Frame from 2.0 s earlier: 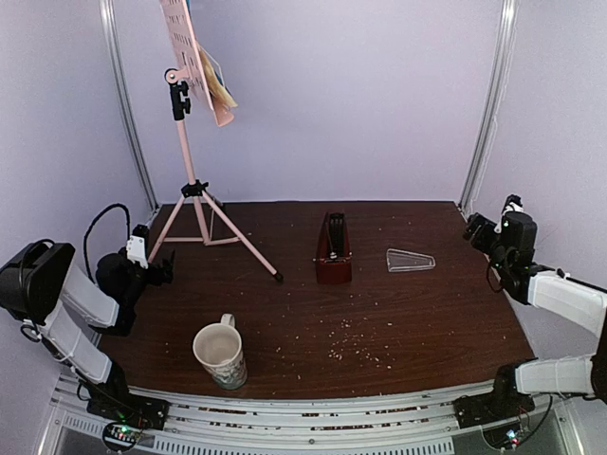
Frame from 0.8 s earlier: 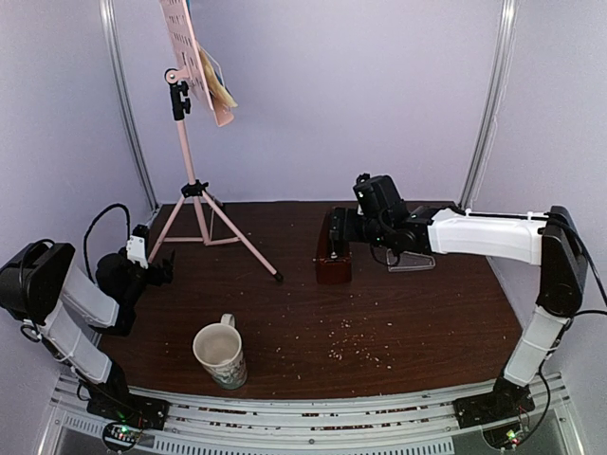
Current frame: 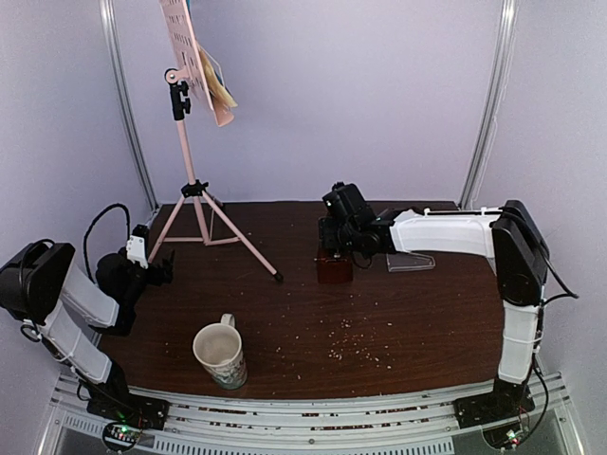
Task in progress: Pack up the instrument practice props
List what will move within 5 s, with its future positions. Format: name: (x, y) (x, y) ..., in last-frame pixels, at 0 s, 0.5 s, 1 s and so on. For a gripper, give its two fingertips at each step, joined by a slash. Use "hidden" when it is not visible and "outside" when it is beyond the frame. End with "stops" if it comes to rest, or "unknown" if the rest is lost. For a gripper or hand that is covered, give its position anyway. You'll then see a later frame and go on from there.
dark red metronome: (335, 250) (349, 266) (337, 287) (328, 302) (326, 307) (325, 307) (325, 307) (325, 307) (325, 307) (311, 308) (303, 309)
left gripper: (173, 267)/(174, 251) (165, 258)/(163, 242) (159, 254)/(153, 238) (157, 255)/(149, 240) (156, 255)/(149, 241) (156, 254)/(149, 240) (161, 228)/(149, 219) (170, 183)/(149, 183) (182, 193)/(161, 189) (187, 198)/(166, 193) (235, 231)/(212, 216)
right gripper: (322, 243)/(322, 223) (335, 257)/(336, 237) (327, 283)/(330, 260) (316, 301)/(319, 278) (310, 307)/(313, 284) (303, 306)/(306, 281) (327, 300)/(329, 277) (375, 291)/(375, 274) (354, 308)/(355, 297) (330, 322)/(331, 314) (335, 325)/(328, 308)

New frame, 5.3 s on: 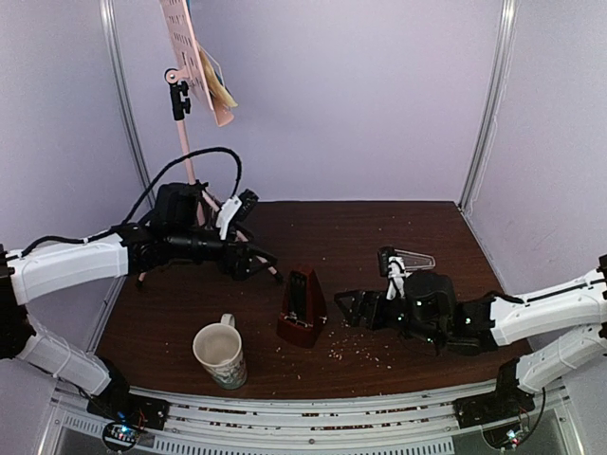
left gripper: (278, 261)/(253, 237) (295, 268)/(278, 252) (304, 270)/(298, 264) (304, 270)/(299, 264) (304, 270)/(300, 264) (303, 268)/(299, 263) stops
right gripper: (348, 322)/(334, 297) (358, 320)/(340, 287) (342, 323)/(320, 287) (318, 321)/(301, 290) (303, 319)/(292, 292) (309, 320)/(299, 292) (317, 322)/(305, 290) (306, 317)/(296, 291) stops

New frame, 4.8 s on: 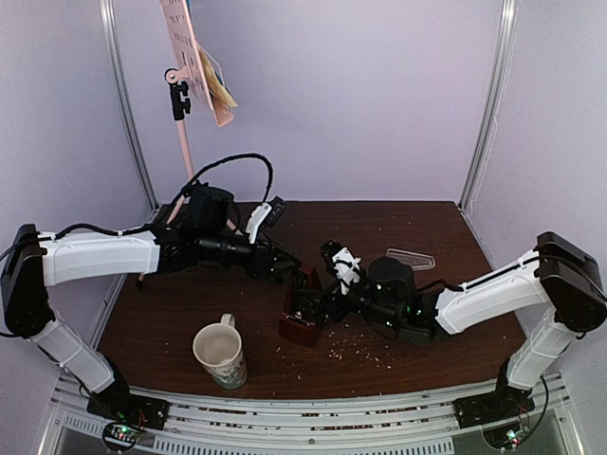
left gripper: (302, 264)/(298, 261) (302, 264)/(298, 261) (302, 264)/(298, 261) (302, 264)/(298, 261) (302, 264)/(298, 261) (302, 264)/(298, 261) (302, 264)/(298, 261) (301, 263)/(294, 257) (292, 255)/(268, 234) (284, 275)/(263, 252) (298, 292)/(285, 275)
right gripper: (303, 317)/(296, 293) (303, 315)/(296, 293) (303, 314)/(296, 292) (303, 313)/(296, 291) (302, 312)/(296, 290) (300, 308)/(295, 287) (298, 303)/(293, 283) (300, 302)/(293, 281) (329, 294)/(314, 272) (381, 283)/(362, 255) (384, 283)/(364, 254)

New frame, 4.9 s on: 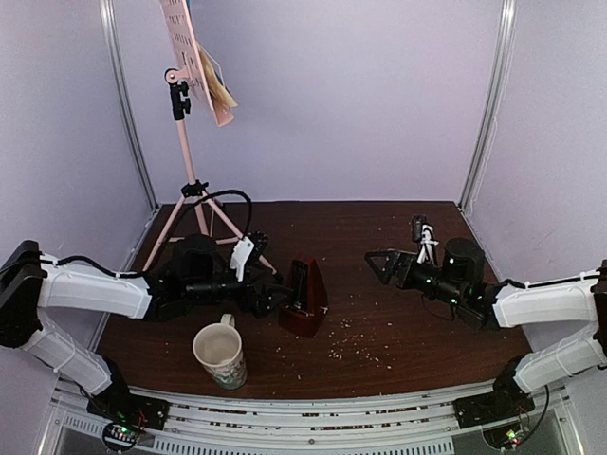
left gripper: (296, 295)/(282, 278) (304, 286)/(291, 267) (303, 284)/(293, 270) (300, 285)/(290, 275) (285, 283)/(280, 278) (286, 300)/(282, 296) (289, 301)/(285, 297) (294, 302)/(290, 299) (300, 309)/(296, 305) (302, 305)/(289, 287) (265, 218)/(259, 211)
right gripper: (384, 283)/(365, 254) (383, 282)/(362, 254) (383, 282)/(362, 254) (380, 283)/(360, 257) (360, 304)/(345, 285) (341, 307)/(332, 294) (335, 306)/(328, 294) (333, 303)/(327, 290) (333, 301)/(325, 288) (342, 293)/(335, 277) (404, 264)/(402, 251)

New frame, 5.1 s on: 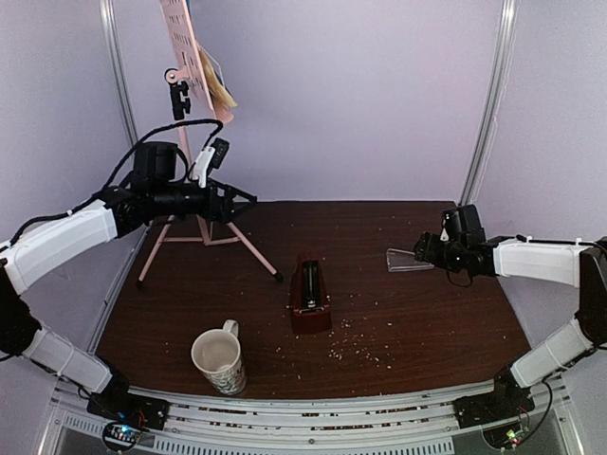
clear plastic metronome cover: (409, 261) (409, 261) (409, 261) (409, 261) (409, 261) (409, 262) (410, 268) (410, 268) (408, 265) (403, 253) (388, 219)
left gripper: (257, 200)/(253, 196) (235, 222)/(233, 219) (237, 223)/(234, 220) (239, 224)/(236, 221) (240, 225)/(237, 223) (240, 226)/(237, 224) (240, 227)/(237, 224) (240, 227)/(237, 224) (240, 227)/(237, 224) (253, 229)/(247, 221) (294, 239)/(277, 214)
right gripper: (416, 258)/(415, 246) (431, 263)/(432, 251) (428, 264)/(429, 253) (428, 263)/(429, 252) (429, 262)/(430, 251) (429, 263)/(430, 253) (429, 263)/(429, 255) (430, 263)/(430, 256) (429, 264)/(429, 257) (426, 254)/(426, 248) (419, 222)/(418, 216)

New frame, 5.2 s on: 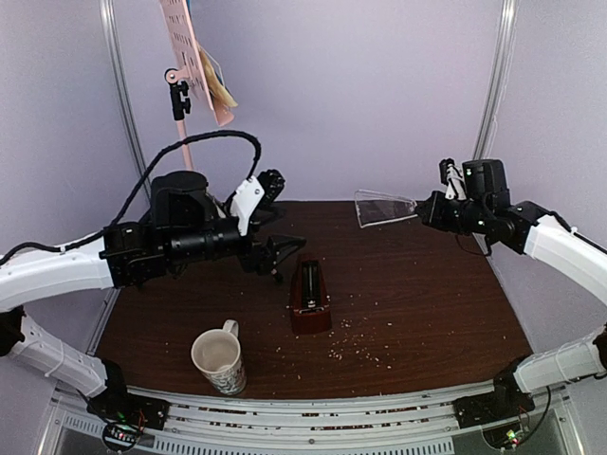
clear plastic metronome cover: (383, 209) (354, 214) (349, 215) (349, 215) (349, 215) (348, 216) (348, 218) (347, 202) (349, 185) (355, 182) (355, 182)
left gripper: (306, 242)/(286, 211) (335, 249)/(316, 220) (345, 239)/(328, 214) (343, 234)/(334, 220) (340, 230)/(336, 224) (339, 233)/(335, 228) (339, 235)/(336, 230) (336, 218)/(332, 213) (332, 201)/(329, 196) stops
right gripper: (416, 212)/(415, 207) (386, 215)/(386, 210) (378, 214)/(378, 209) (378, 214)/(378, 209) (378, 214)/(378, 209) (377, 214)/(377, 209) (377, 213)/(377, 209) (390, 198)/(391, 191) (393, 180)/(397, 174) (373, 173)/(377, 167) (361, 170)/(365, 163)

